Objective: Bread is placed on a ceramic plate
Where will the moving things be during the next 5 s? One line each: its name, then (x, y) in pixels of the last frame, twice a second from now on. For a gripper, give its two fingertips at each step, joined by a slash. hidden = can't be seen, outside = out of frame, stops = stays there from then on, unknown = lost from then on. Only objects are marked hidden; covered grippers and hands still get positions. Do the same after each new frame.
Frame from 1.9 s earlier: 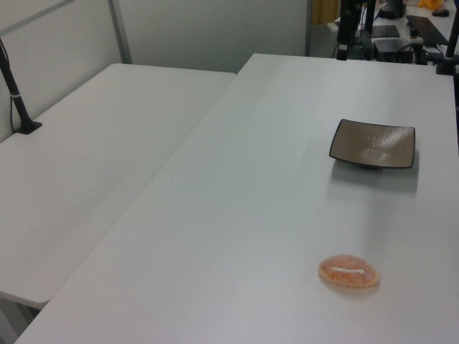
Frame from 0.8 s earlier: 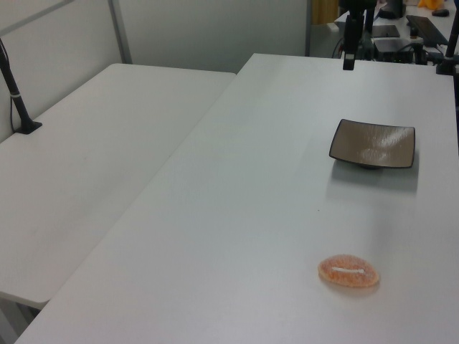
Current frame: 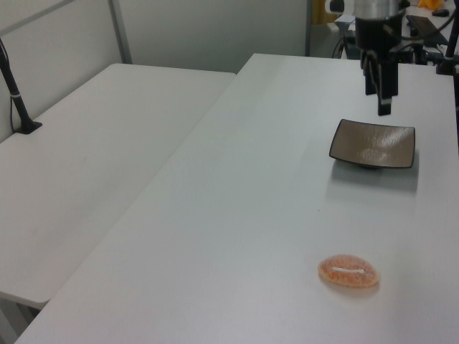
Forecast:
oval bread roll: (349, 271) (349, 271) (349, 271) (349, 271) (349, 271) (347, 272) (345, 272) (340, 261) (337, 224) (347, 159) (367, 109)
gripper: (372, 97)/(384, 115) (378, 133)/(390, 151) (371, 173)/(380, 193) (354, 207)/(356, 228) (352, 236)/(350, 264) (351, 249)/(348, 279) (356, 264)/(355, 288) (351, 267)/(350, 283) (343, 228)/(340, 243) (359, 156)/(354, 167) (378, 108)/(374, 117)

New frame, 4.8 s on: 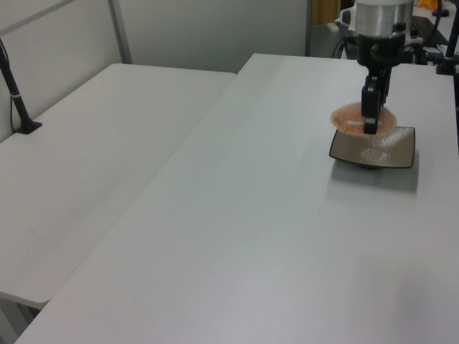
oval bread roll: (364, 120) (373, 90) (384, 72) (386, 91) (379, 121) (375, 136) (377, 146) stops
gripper: (374, 124)/(369, 134) (386, 89)/(384, 97) (392, 70)/(389, 72) (398, 97)/(394, 99) (389, 124)/(383, 128) (385, 137)/(378, 143) (384, 143)/(376, 152) (380, 138)/(371, 148) (355, 107)/(341, 116) (346, 63)/(326, 68) (354, 37)/(336, 41)

